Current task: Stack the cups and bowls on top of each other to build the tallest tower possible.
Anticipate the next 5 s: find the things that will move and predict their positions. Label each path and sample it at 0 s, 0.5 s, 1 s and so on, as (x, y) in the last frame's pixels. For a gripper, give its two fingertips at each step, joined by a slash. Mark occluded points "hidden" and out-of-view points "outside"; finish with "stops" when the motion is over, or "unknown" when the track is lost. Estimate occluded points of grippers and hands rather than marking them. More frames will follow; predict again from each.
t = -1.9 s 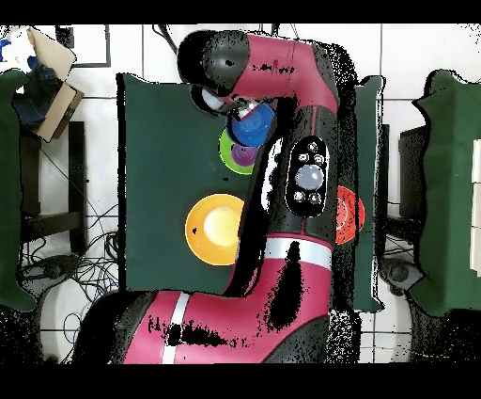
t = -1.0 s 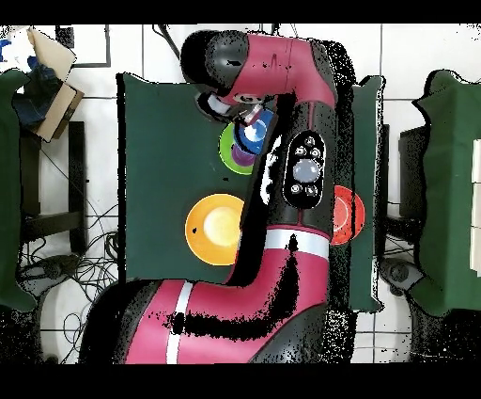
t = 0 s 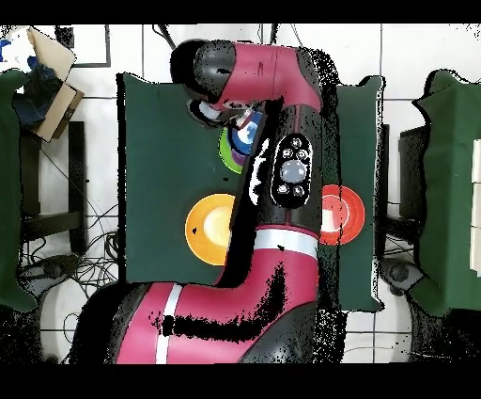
blue cup: (250, 135) (249, 138) (247, 141) (246, 144) (248, 146) (249, 149) (249, 151) stops
gripper: (235, 121)/(235, 121) (233, 124)/(233, 124) (230, 131)/(230, 131) (231, 134)/(231, 134) (234, 133)/(234, 133) (235, 137)/(235, 137) (235, 141)/(235, 141) (236, 142)/(236, 142) (235, 140)/(237, 141) (229, 138)/(242, 146) (229, 137)/(241, 145)

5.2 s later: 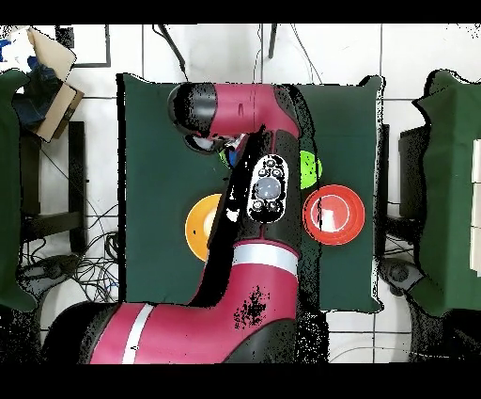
gripper: (227, 135)/(240, 143) (220, 131)/(234, 139) (211, 133)/(225, 141) (208, 143)/(222, 151) (207, 151)/(221, 160) (207, 156)/(221, 164) (208, 159)/(222, 168) (211, 163)/(224, 172) (217, 162)/(230, 171) (223, 165)/(236, 174) (227, 166)/(239, 176)

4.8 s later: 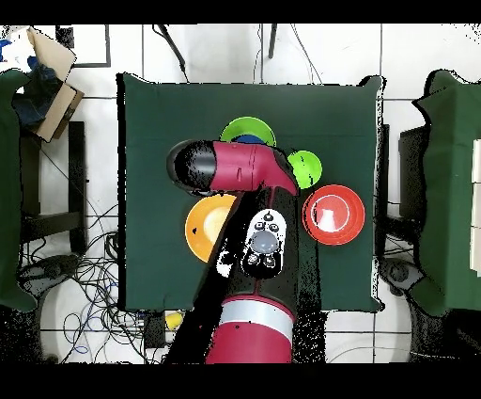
blue cup: (247, 154) (247, 154) (247, 154) (247, 154) (247, 155) (253, 163) (257, 171) (256, 171) (251, 171) (252, 170) (249, 160)
gripper: (224, 166)/(237, 175) (230, 166)/(242, 175) (240, 164)/(252, 173) (254, 160)/(266, 169) (254, 165)/(266, 175) (254, 175)/(265, 184) (256, 181)/(268, 190) (256, 182)/(268, 191) (256, 178)/(268, 187) (256, 162)/(268, 171) (251, 145)/(264, 154)

